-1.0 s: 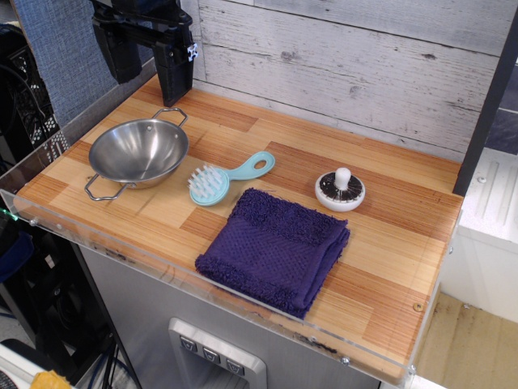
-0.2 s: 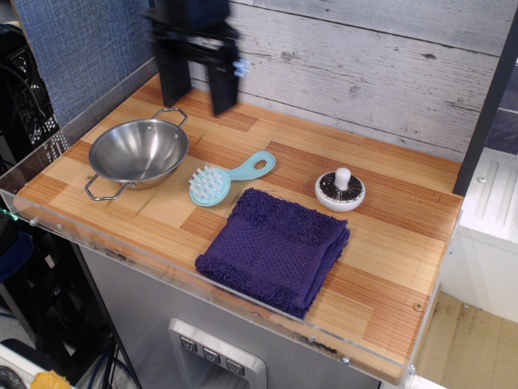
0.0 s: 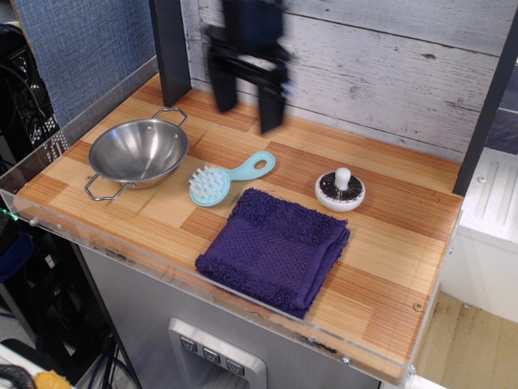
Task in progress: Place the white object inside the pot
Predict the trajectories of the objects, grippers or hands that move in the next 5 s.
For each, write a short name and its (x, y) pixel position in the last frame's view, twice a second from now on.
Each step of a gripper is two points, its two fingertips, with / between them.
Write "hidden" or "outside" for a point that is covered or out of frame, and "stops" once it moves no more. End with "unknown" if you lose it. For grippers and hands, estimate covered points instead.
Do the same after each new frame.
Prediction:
white toy mushroom: (340, 190) (339, 190) (338, 190) (340, 187) (340, 183) (326, 174) (286, 115) (167, 114) (119, 124) (133, 142) (128, 157)
black robot gripper: (227, 109)/(272, 129) (287, 143)/(330, 167) (307, 165)/(350, 190) (312, 170)/(355, 195) (312, 177)/(356, 200) (300, 167)/(343, 189) (260, 112)/(304, 130) (140, 113)/(186, 129) (91, 125)/(137, 139) (102, 131)/(147, 146) (112, 133)/(159, 149)

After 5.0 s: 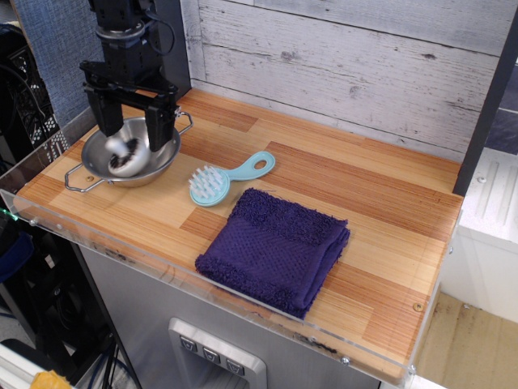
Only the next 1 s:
black robot gripper: (112, 133)/(159, 149) (129, 102)/(176, 118) (159, 66)/(208, 83)

